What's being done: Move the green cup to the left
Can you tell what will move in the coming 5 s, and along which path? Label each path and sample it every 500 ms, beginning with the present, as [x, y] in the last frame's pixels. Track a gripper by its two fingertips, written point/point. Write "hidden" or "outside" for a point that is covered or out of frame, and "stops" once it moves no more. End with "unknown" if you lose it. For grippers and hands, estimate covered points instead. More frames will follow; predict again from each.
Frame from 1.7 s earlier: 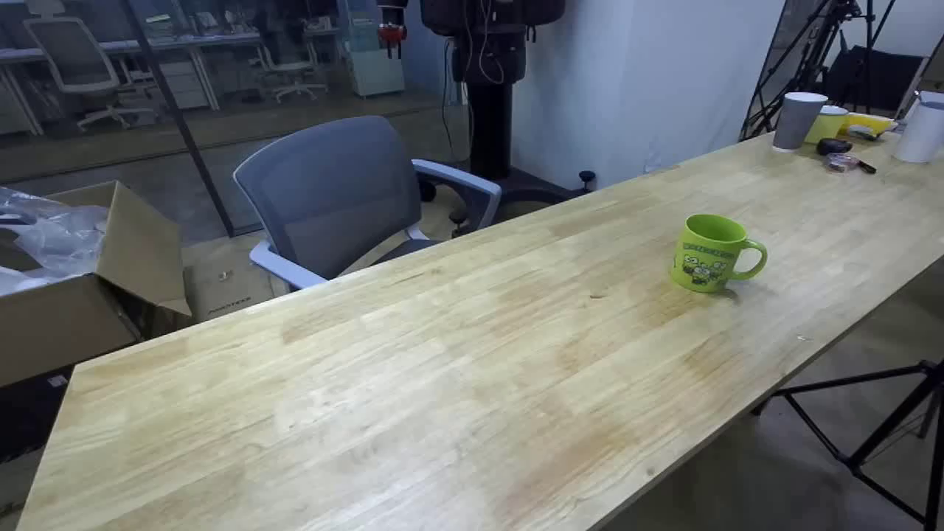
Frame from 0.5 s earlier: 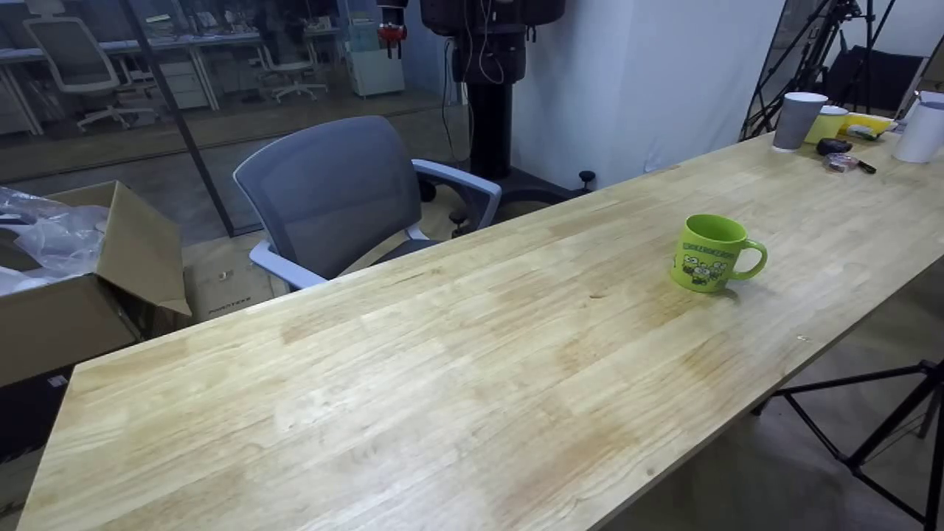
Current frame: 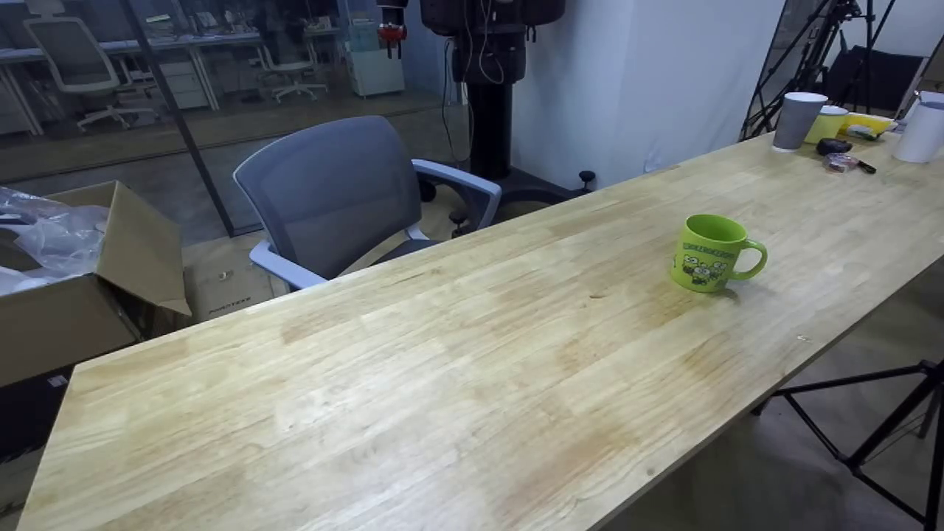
gripper: outside outside outside outside [859, 33]/[786, 42] [813, 81]/[747, 93] [807, 98]/[744, 113] [807, 98]/[744, 113] [800, 102]/[737, 116] [766, 149]/[709, 160] [770, 197]/[714, 208]

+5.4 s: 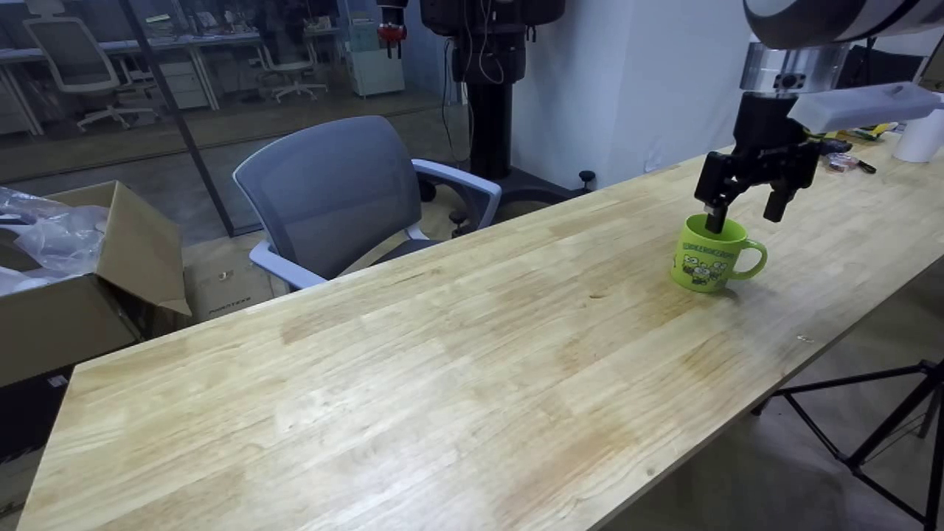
green mug: [712, 254] [712, 254] [712, 254] [712, 254] [713, 254] [715, 241] [711, 228] [686, 242] [664, 264] [650, 276] [650, 278]
gripper: [770, 219]/[716, 231] [751, 222]/[701, 235] [722, 226]/[675, 239] [703, 231]/[659, 245] [695, 241]/[673, 247] [699, 244]/[694, 246] [690, 219]/[684, 220] [662, 239]/[657, 241] [641, 264]/[636, 267] [627, 275]/[622, 277] [635, 275]/[623, 280]

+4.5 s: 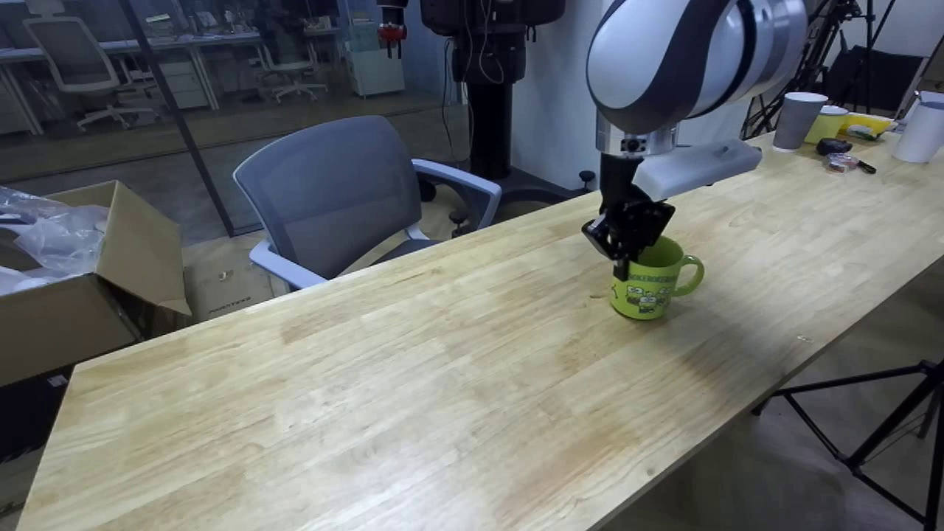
gripper: [627, 276]/[622, 278] [636, 274]/[622, 279] [662, 244]/[622, 261] [669, 172]/[616, 191] [681, 194]/[626, 215] [688, 223]/[631, 245] [695, 252]/[639, 275] [691, 265]/[640, 290] [694, 269]/[645, 299] [683, 244]/[636, 274] [659, 242]/[620, 271]

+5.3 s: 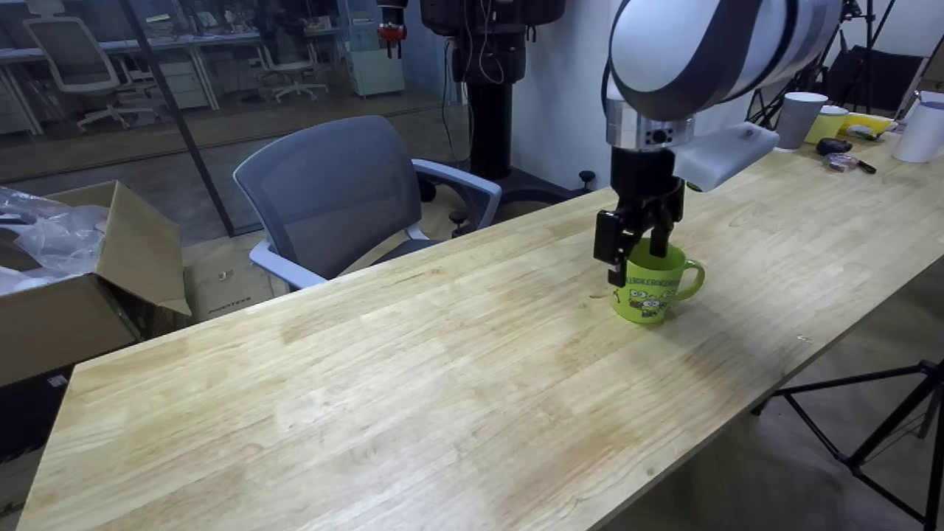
green mug: [652, 280] [652, 281] [654, 282] [663, 281] [641, 284] [608, 302] [592, 315] [603, 322] [604, 322] [602, 314] [602, 314]
gripper: [656, 256]/[619, 283] [659, 281]/[628, 302] [656, 286]/[644, 294] [647, 278]/[643, 281] [621, 286]/[617, 289] [585, 307]/[580, 310] [564, 322]/[559, 326] [580, 329]/[575, 333] [599, 310]/[573, 327] [622, 271]/[572, 300] [623, 196]/[566, 224]

